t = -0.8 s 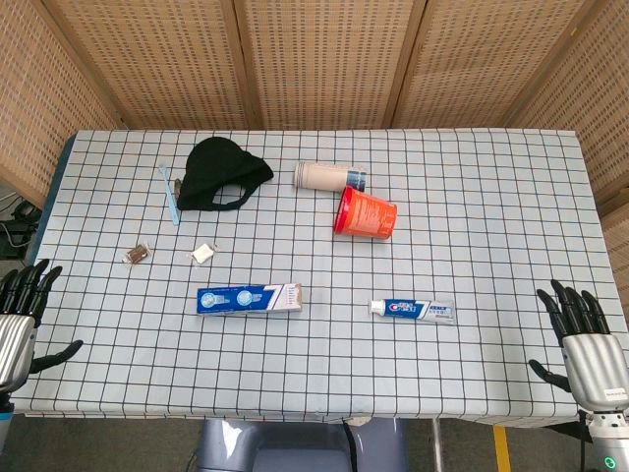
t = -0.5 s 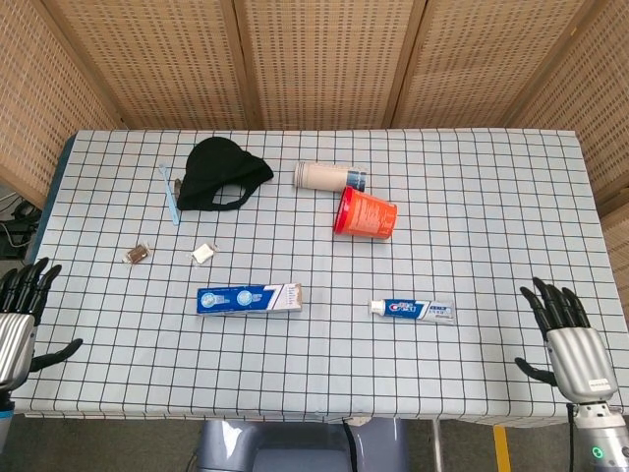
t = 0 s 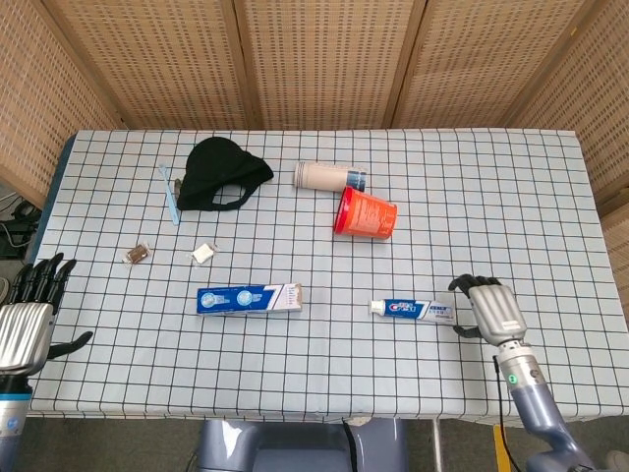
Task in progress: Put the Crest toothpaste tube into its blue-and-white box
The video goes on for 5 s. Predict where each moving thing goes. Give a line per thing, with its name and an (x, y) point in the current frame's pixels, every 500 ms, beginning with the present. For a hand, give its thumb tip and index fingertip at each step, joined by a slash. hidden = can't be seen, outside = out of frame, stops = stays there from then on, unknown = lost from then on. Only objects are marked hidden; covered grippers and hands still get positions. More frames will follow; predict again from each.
Crest toothpaste tube: (413, 310) (413, 310) (413, 310) (410, 310) (414, 311) (423, 312) (429, 313) (432, 312) (441, 299) (454, 268) (459, 246)
blue-and-white toothpaste box: (250, 299) (250, 299) (250, 299) (250, 299) (250, 299) (250, 299) (250, 299) (252, 297) (262, 281) (271, 275) (282, 272)
left robot hand: (91, 333)/(75, 261) (94, 334)/(79, 261) (94, 333)/(80, 260) (96, 332)/(82, 260) (115, 326)/(112, 256) (165, 320)/(176, 258) (206, 318)/(219, 269) (229, 316)/(238, 278) (242, 305)/(243, 268) (251, 301)/(251, 263) (262, 297)/(264, 260)
right robot hand: (454, 327)/(450, 288) (433, 328)/(428, 292) (422, 327)/(418, 295) (419, 323)/(418, 297) (423, 323)/(424, 300) (433, 325)/(435, 302) (439, 325)/(442, 303) (442, 325)/(446, 302) (449, 311)/(454, 289) (462, 281)/(469, 257) (467, 260)/(476, 234)

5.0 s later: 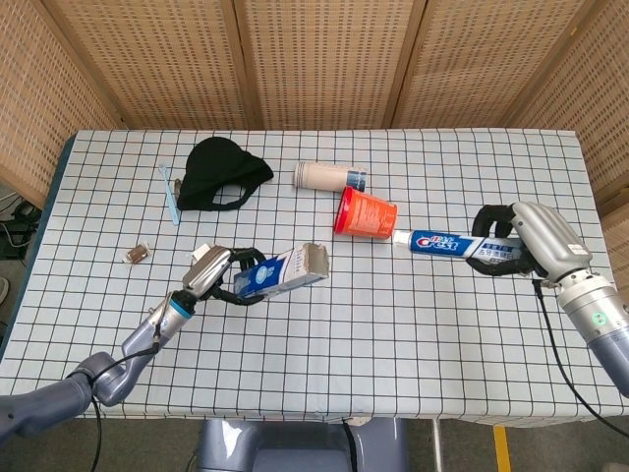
Crest toothpaste tube: (459, 246) (422, 255) (403, 265) (384, 274) (365, 280) (354, 281) hidden hidden hidden hidden hidden
blue-and-white toothpaste box: (282, 272) (299, 273) (304, 278) (310, 282) (323, 287) (337, 287) (333, 278) (306, 272) (267, 285) (247, 289) (251, 300)
left robot hand: (262, 297)/(264, 260) (279, 297)/(281, 261) (284, 300)/(287, 263) (290, 304)/(293, 266) (302, 310)/(305, 272) (313, 313)/(315, 275) (307, 305)/(307, 265) (282, 297)/(282, 257) (242, 301)/(246, 267) (224, 306)/(229, 274) (228, 316)/(242, 265)
right robot hand: (467, 260)/(476, 234) (431, 267)/(436, 242) (415, 277)/(418, 251) (399, 286)/(401, 260) (385, 290)/(380, 253) (396, 271)/(380, 201) (455, 235)/(446, 142) (513, 230)/(521, 144) (508, 281)/(500, 212) (507, 318)/(494, 257) (510, 323)/(499, 260)

